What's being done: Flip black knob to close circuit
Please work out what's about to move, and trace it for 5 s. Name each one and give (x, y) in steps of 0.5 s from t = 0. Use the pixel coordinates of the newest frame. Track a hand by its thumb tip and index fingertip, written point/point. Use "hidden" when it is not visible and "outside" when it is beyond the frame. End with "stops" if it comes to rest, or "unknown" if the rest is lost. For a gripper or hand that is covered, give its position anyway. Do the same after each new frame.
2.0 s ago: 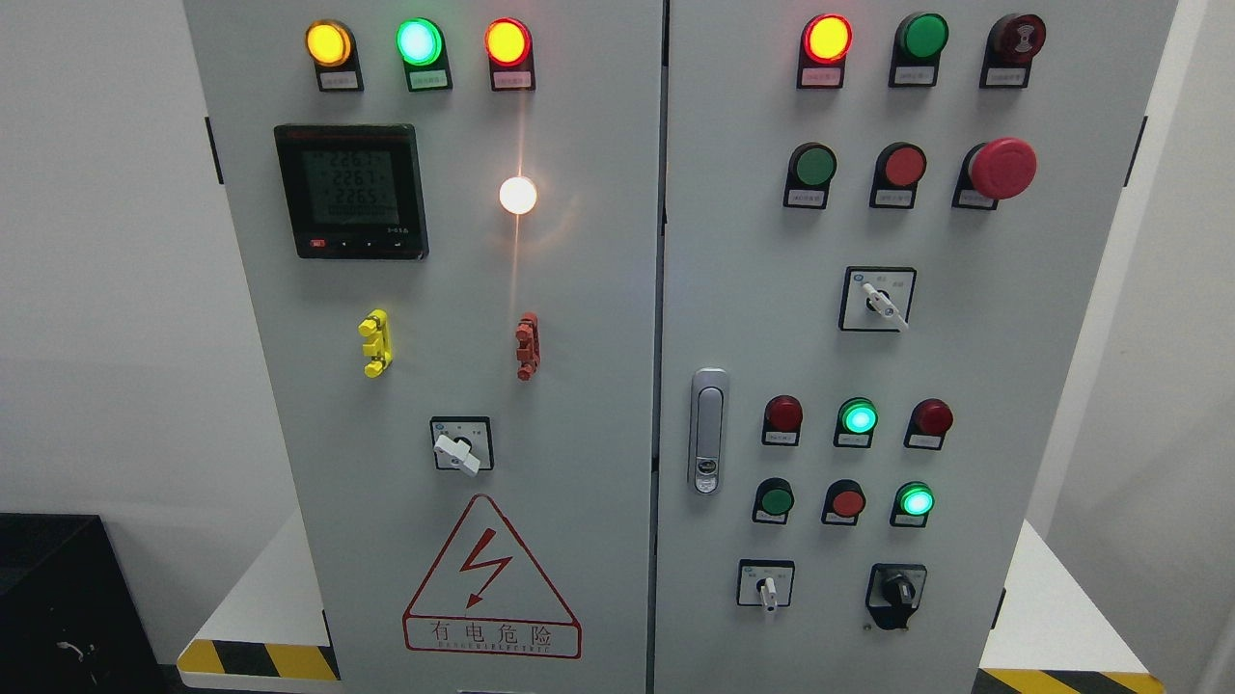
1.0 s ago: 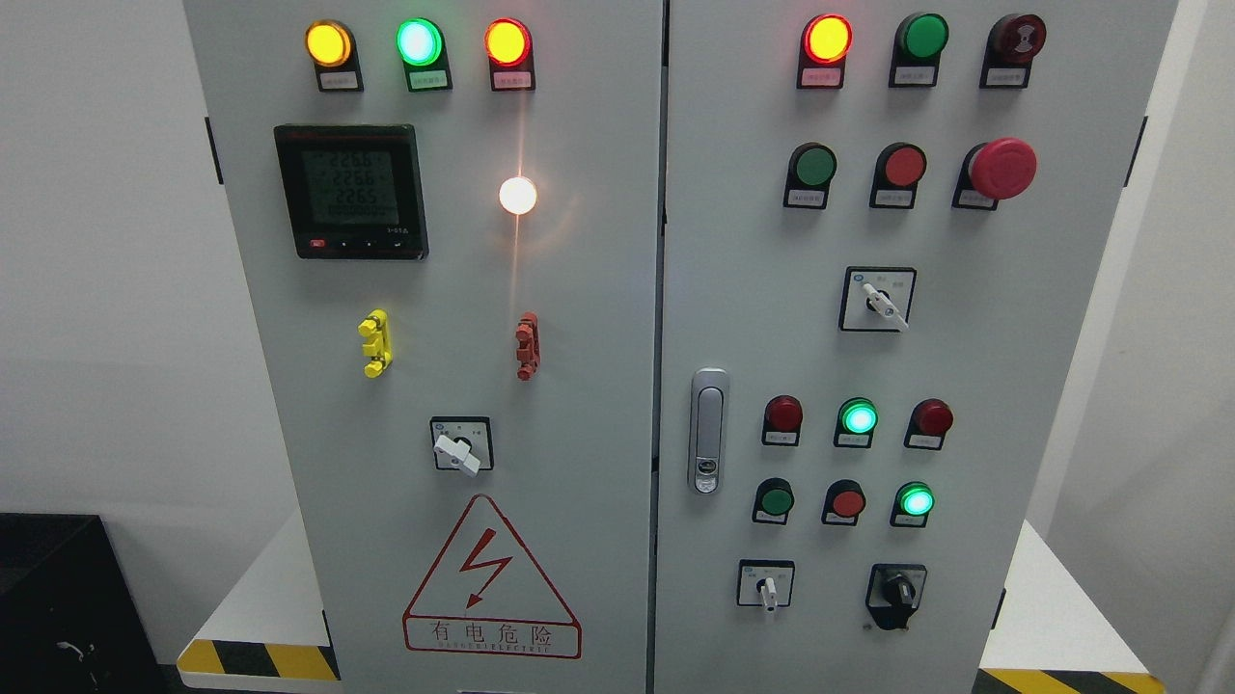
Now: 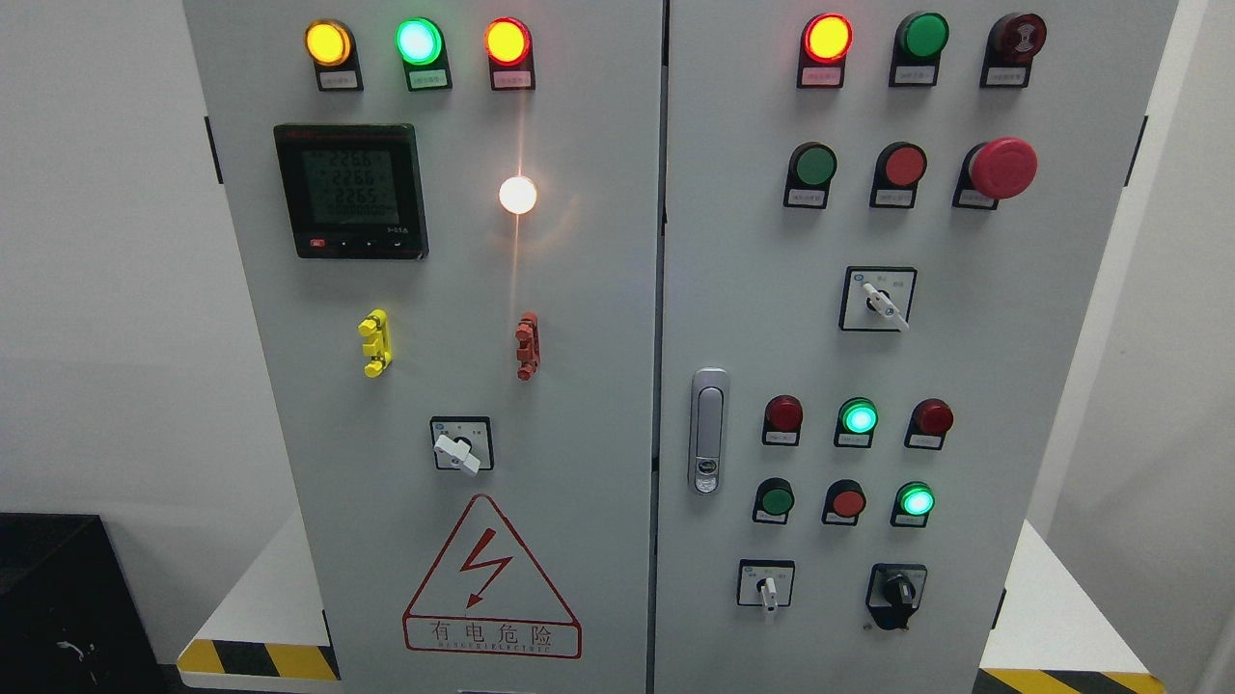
grey robot hand: outside outside outside outside outside outside outside (859, 644)/(928, 677) (868, 627)/(938, 672) (873, 617)/(943, 663) (877, 613)/(947, 661)

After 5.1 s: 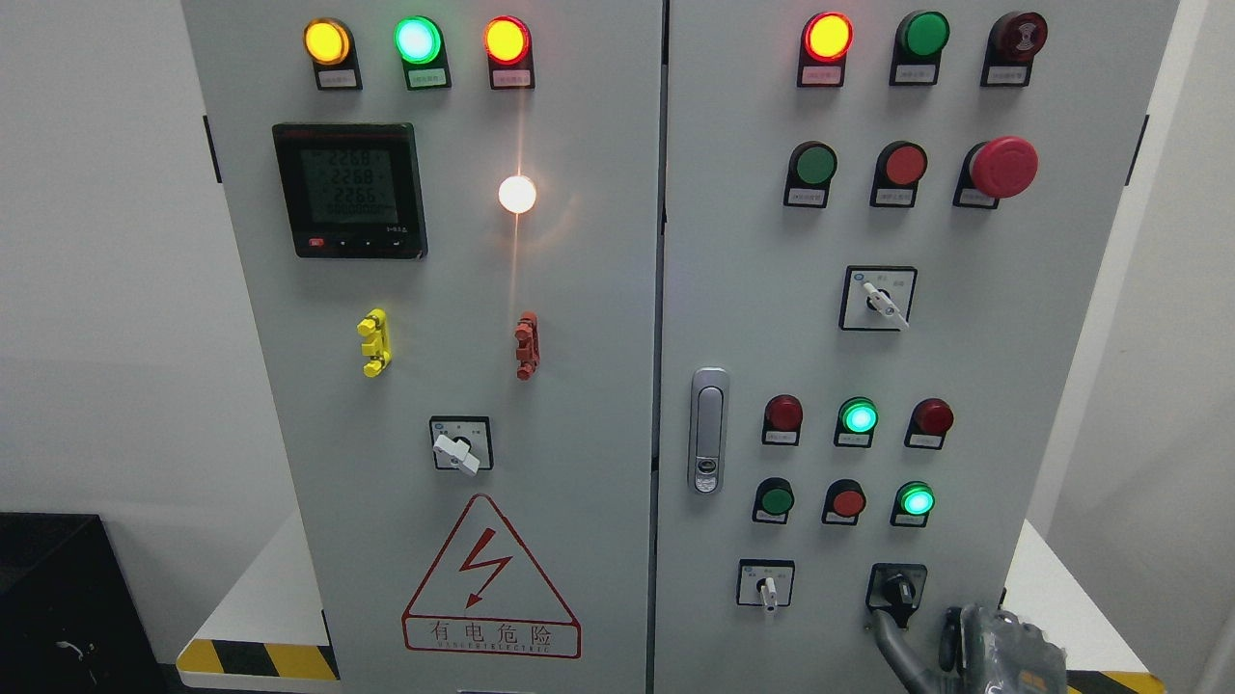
grey robot hand: (878, 613)/(947, 661) (880, 611)/(949, 659) (880, 609)/(951, 659) (878, 607)/(951, 659) (890, 614)/(961, 660) (898, 618)/(968, 662) (905, 621)/(974, 662) (908, 620)/(976, 659) (906, 618)/(976, 657) (900, 612)/(971, 653) (890, 610)/(961, 653)

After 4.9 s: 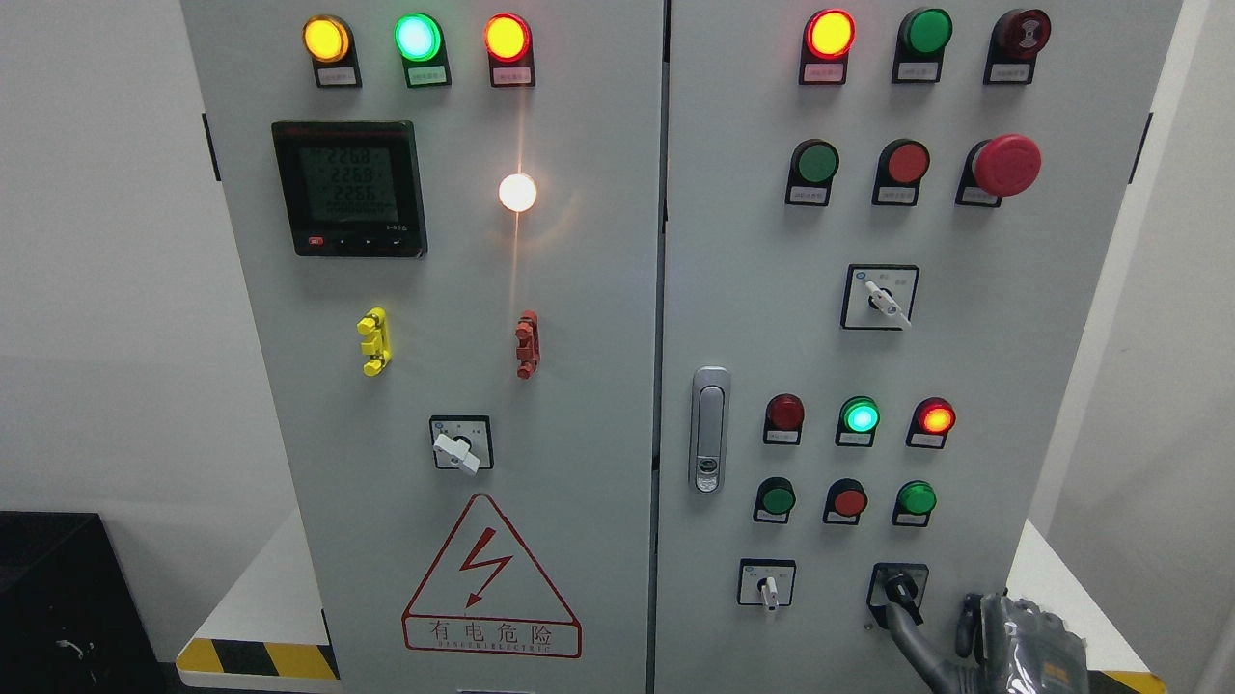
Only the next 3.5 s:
grey robot hand: (892, 609)/(963, 652) (884, 614)/(952, 658) (877, 629)/(946, 673) (867, 657)/(932, 689) (875, 676)/(926, 687) (903, 686)/(934, 673) (915, 691)/(933, 668) (915, 692)/(926, 669)

